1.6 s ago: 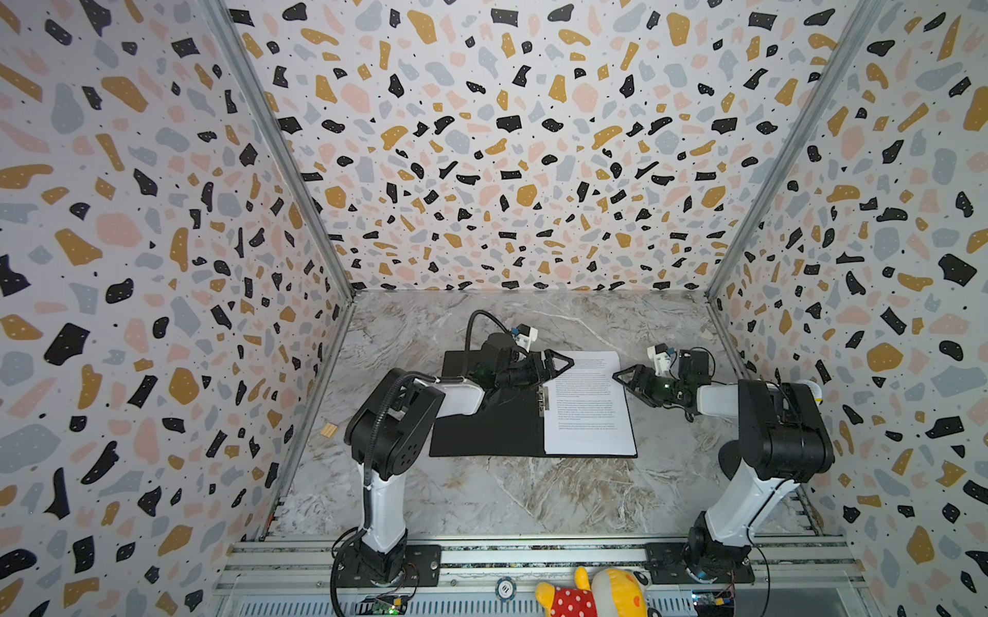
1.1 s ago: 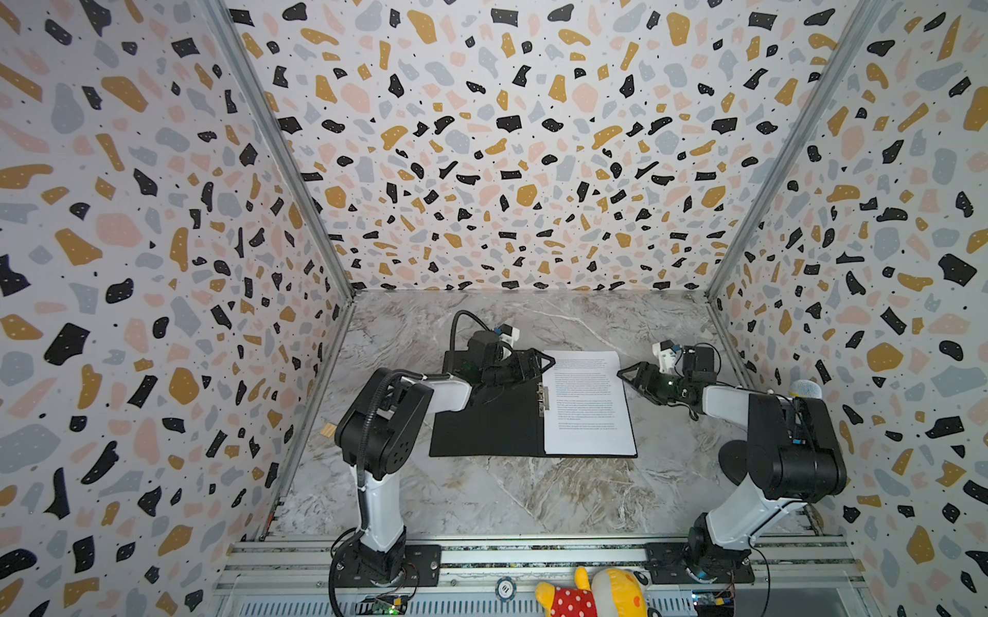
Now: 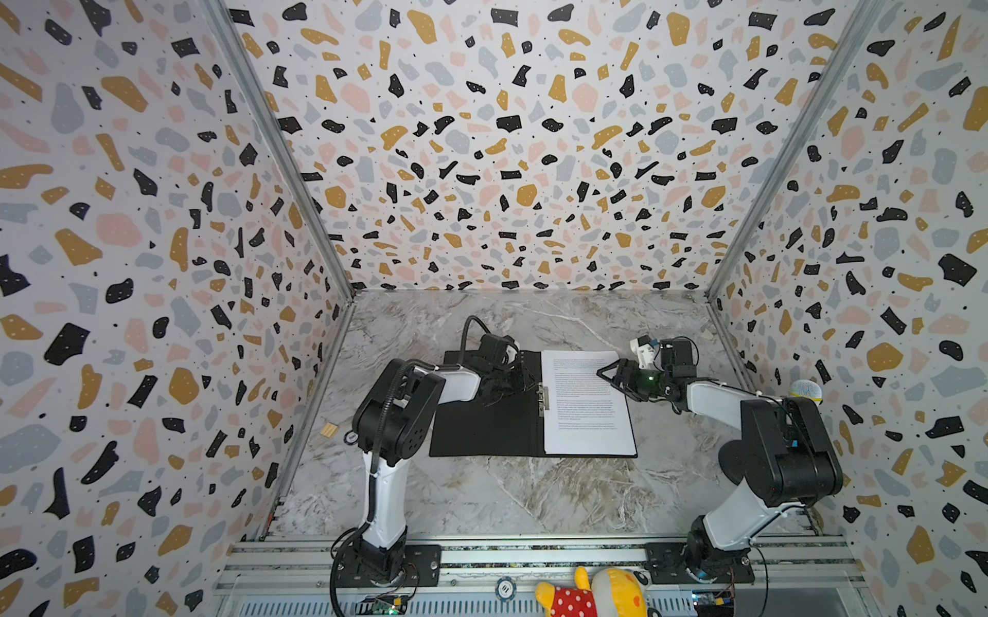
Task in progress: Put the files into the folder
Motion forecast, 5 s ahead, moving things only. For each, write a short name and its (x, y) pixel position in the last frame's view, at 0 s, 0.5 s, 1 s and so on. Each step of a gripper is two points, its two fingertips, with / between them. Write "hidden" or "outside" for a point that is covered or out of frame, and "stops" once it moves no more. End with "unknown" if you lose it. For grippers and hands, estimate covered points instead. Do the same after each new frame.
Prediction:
robot's right gripper: (598, 372)/(610, 381) (598, 372)/(610, 381) (601, 371)/(613, 381) (603, 370)/(615, 380) (588, 367)/(598, 375) (571, 371)/(582, 379) (558, 375)/(564, 380) (542, 381)/(548, 385) (540, 385)/(546, 390) stops

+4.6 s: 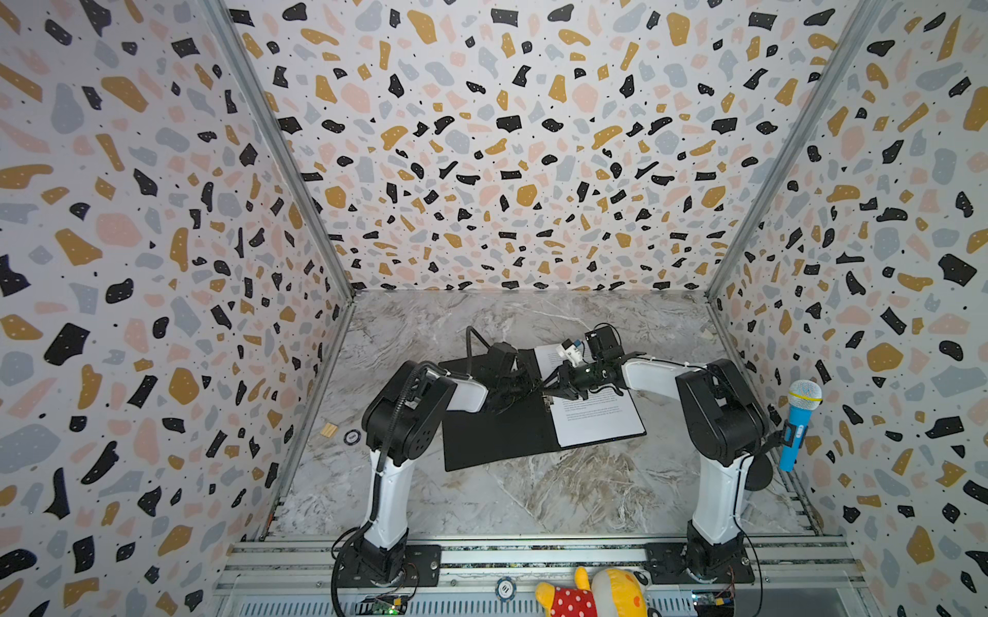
robot's right gripper: (538, 387)/(543, 391) (539, 389)/(542, 391) (542, 397)/(544, 398) (549, 405)/(549, 405) (551, 407)/(551, 407) (549, 405)/(549, 406) (545, 403)/(548, 404) (542, 401)/(550, 403) (544, 401)/(554, 404) (549, 390)/(561, 393) (589, 378)/(607, 385)

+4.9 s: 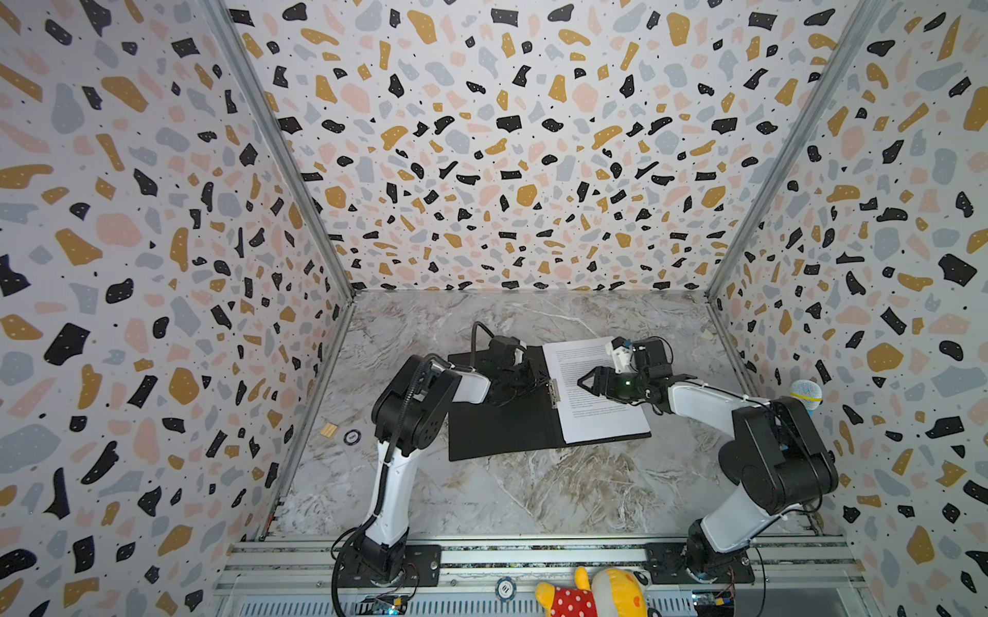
robot's left gripper: (548, 381)/(552, 379) (547, 380)/(559, 373) (533, 373)/(560, 365) (507, 366)/(538, 362) (451, 371)/(487, 363) (421, 395)/(457, 381) (430, 411)/(465, 399) (436, 427)/(470, 415) (451, 427)/(483, 417) (458, 421)/(486, 406) (476, 403)/(496, 386)
robot's right gripper: (577, 381)/(594, 387) (616, 377)/(639, 386) (621, 382)/(645, 392) (621, 383)/(643, 393) (622, 383)/(643, 393) (630, 385)/(651, 396) (628, 388)/(648, 399) (626, 389)/(645, 400) (620, 389)/(639, 399) stops

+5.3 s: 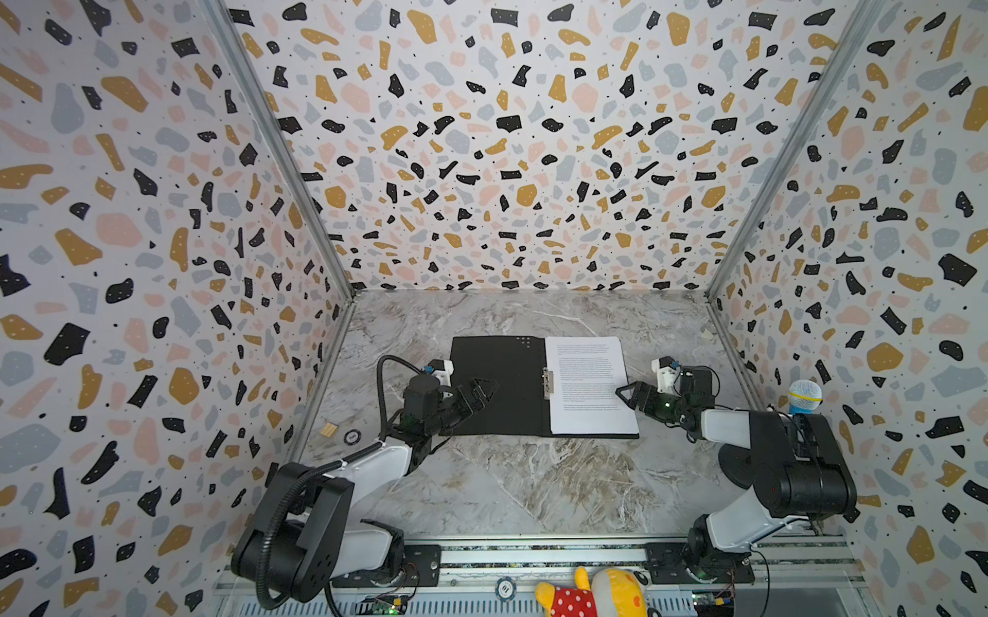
orange folder with black lining: (540, 386) (539, 386) (539, 386) (539, 386) (539, 386) (539, 386) (539, 386) (550, 370) (566, 362) (585, 366) (577, 379)
robot's left gripper: (475, 401)/(496, 385) (459, 428)/(483, 409) (471, 448)/(485, 423) (486, 452)/(499, 425) (490, 441)/(497, 414) (497, 435)/(499, 414) (496, 429)/(499, 414) (503, 400)/(505, 396) (535, 381)/(540, 380) (566, 398)/(588, 404) (546, 384)/(586, 391)

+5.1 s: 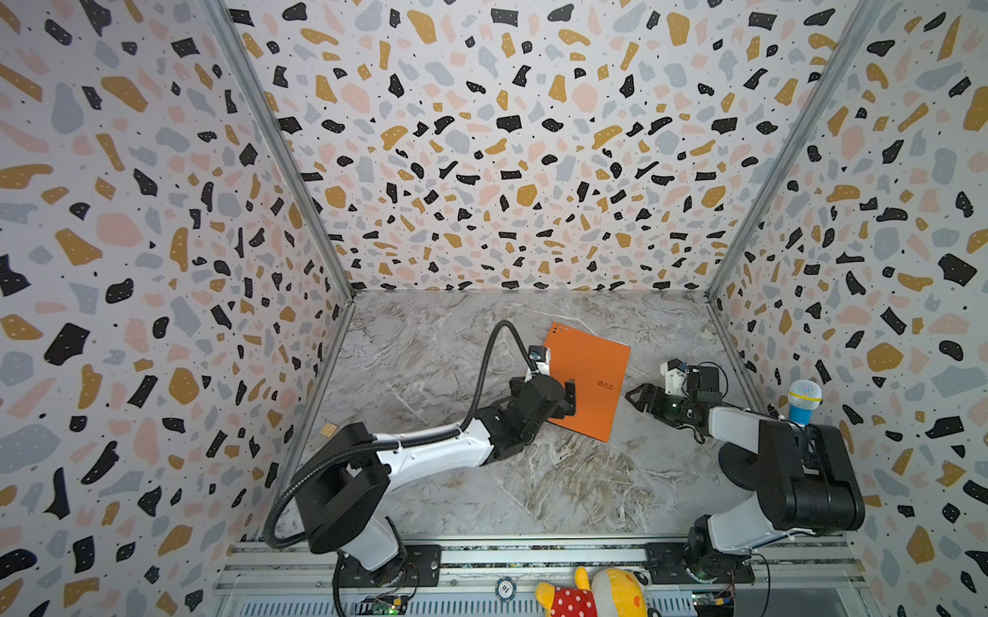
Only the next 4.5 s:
robot's left gripper: (535, 378)/(573, 382) (516, 390)/(549, 390) (524, 397)/(554, 397) (532, 411)/(560, 409) (509, 394)/(542, 389) (439, 387)/(478, 377) (402, 388)/(444, 375) (358, 398)/(398, 377) (360, 404)/(400, 387) (367, 395)/(408, 383)
robot's right gripper: (629, 394)/(649, 405) (616, 396)/(633, 405) (608, 385)/(622, 393) (601, 374)/(616, 381) (617, 373)/(638, 381) (653, 386)/(686, 389) (647, 380)/(684, 380) stops

